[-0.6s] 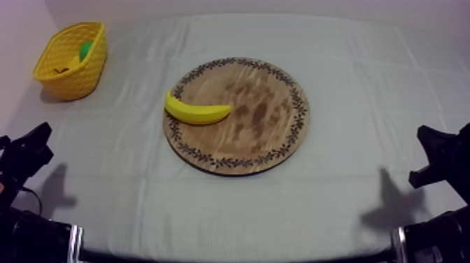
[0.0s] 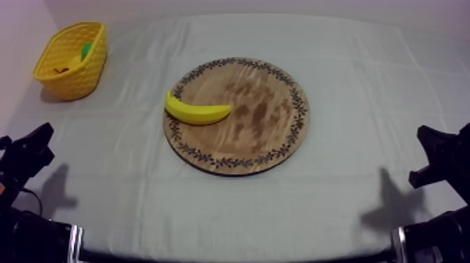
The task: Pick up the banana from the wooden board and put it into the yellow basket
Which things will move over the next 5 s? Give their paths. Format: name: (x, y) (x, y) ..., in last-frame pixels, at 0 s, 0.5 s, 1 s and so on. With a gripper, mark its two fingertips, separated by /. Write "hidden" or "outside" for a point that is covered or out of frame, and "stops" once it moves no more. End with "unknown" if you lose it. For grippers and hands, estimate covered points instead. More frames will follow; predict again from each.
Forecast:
robot's left gripper: (49, 128)/(49, 128) (49, 128)/(49, 128) (49, 128)/(49, 128) (48, 129)/(49, 129) (44, 112)/(44, 112) (43, 48)/(44, 48) (92, 7)/(92, 7) (140, 39)/(140, 39) (150, 47)/(161, 65) (166, 63)/(180, 90) (180, 84)/(192, 110)

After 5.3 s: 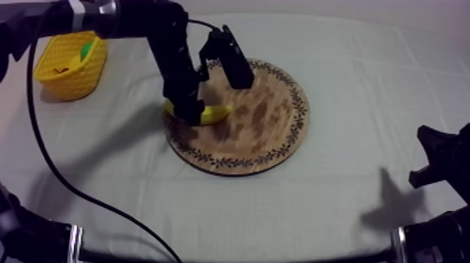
yellow banana: (197, 113) (194, 114) (187, 112) (145, 43) (65, 5) (52, 33) (62, 48) (67, 56) stops
robot's left gripper: (182, 94)/(193, 119) (186, 105)/(195, 126) (186, 107)/(192, 118) (143, 41)/(151, 50) (64, 0)/(74, 4) (50, 28)/(62, 32) (40, 28)/(60, 32) (34, 17)/(53, 18) (14, 24)/(18, 23) (23, 79)/(23, 79) (49, 126)/(49, 126)

